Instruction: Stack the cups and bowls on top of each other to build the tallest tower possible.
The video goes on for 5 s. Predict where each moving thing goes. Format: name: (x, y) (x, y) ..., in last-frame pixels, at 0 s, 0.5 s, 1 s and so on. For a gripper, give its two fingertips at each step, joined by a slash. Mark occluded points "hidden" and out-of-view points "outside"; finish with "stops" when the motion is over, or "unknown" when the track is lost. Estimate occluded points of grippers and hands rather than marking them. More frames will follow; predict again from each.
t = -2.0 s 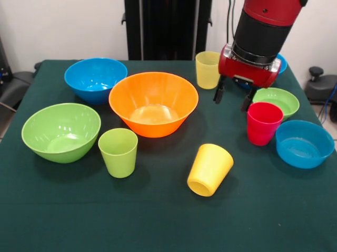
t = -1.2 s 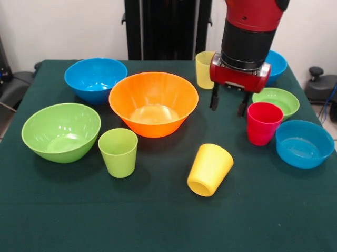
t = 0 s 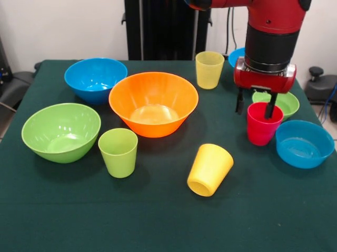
red plastic cup: (264, 124) (264, 124) (264, 124) (258, 121) (257, 119) (257, 119) (248, 111) (230, 98) (208, 87) (183, 76) (168, 76)
gripper: (265, 119)/(245, 115) (270, 119)/(249, 116) (263, 121)/(243, 118) (252, 125)/(234, 121) (249, 125)/(233, 122) (243, 124)/(243, 124) (234, 114)/(234, 114) (213, 98)/(213, 98) (193, 92)/(193, 92) (171, 83)/(171, 83) (153, 81)/(153, 81)

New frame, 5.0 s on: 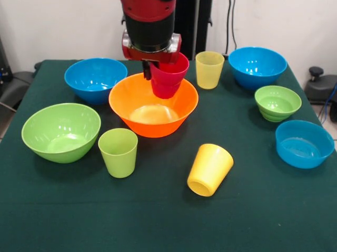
red plastic cup: (168, 75) (164, 85) (155, 104) (156, 108) (158, 109) stops
gripper: (155, 79)/(155, 79) (151, 89)/(151, 89) (142, 97)/(142, 97) (144, 105)/(126, 103) (142, 106)/(124, 104) (143, 106)/(125, 104) (143, 106)/(125, 105) (139, 104)/(121, 102) (136, 103)/(118, 100) (134, 104)/(115, 102) (130, 108)/(111, 106)

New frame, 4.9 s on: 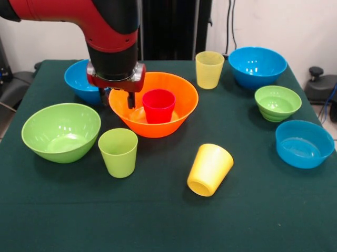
large green bowl: (61, 133) (61, 133) (61, 133) (61, 133) (60, 133) (54, 133) (52, 135) (50, 138) (58, 127) (63, 110) (68, 98)
gripper: (131, 108)/(112, 106) (121, 118)/(102, 116) (119, 129)/(99, 128) (117, 132)/(98, 132) (108, 134)/(93, 134) (95, 137)/(93, 137) (93, 136)/(92, 136) (91, 132)/(91, 132) (105, 121)/(105, 121) (110, 107)/(110, 107) (114, 96)/(114, 96)

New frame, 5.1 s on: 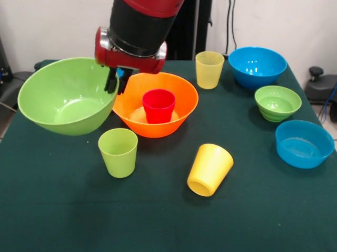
large green bowl: (68, 96) (72, 83) (90, 60) (120, 56) (134, 57) (130, 60) (132, 62) (137, 62) (138, 61) (141, 66) (144, 67)
gripper: (117, 92)/(117, 92) (120, 77)/(120, 77) (137, 58)/(137, 58) (163, 54)/(163, 54) (173, 54)/(173, 54) (168, 58)/(168, 58) (170, 60)/(170, 60) (173, 60)/(173, 60) (175, 60)/(175, 60) (176, 66)/(176, 66) (179, 66)/(179, 66)

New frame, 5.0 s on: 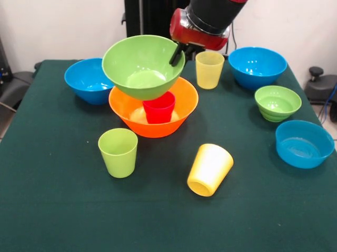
large green bowl: (144, 67) (150, 64) (156, 74) (151, 84) (146, 84) (142, 84) (145, 85) (154, 85) (156, 85) (149, 80) (146, 78)
gripper: (178, 67)/(178, 67) (183, 65)/(183, 65) (188, 75)/(188, 75) (183, 89)/(183, 89) (177, 89)/(177, 89) (174, 88)/(174, 88) (177, 88)/(177, 88) (186, 87)/(186, 87) (187, 86)/(187, 86) (181, 82)/(181, 82) (178, 81)/(178, 81)

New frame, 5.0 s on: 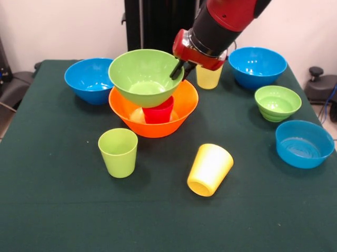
large green bowl: (146, 78) (147, 78) (151, 75) (152, 75) (155, 75) (158, 76) (158, 76) (156, 75) stops
gripper: (178, 81)/(178, 81) (179, 80)/(179, 80) (183, 78)/(183, 78) (183, 78)/(183, 78) (187, 78)/(187, 78) (190, 78)/(190, 78) (190, 79)/(190, 79) (187, 79)/(187, 79) stops

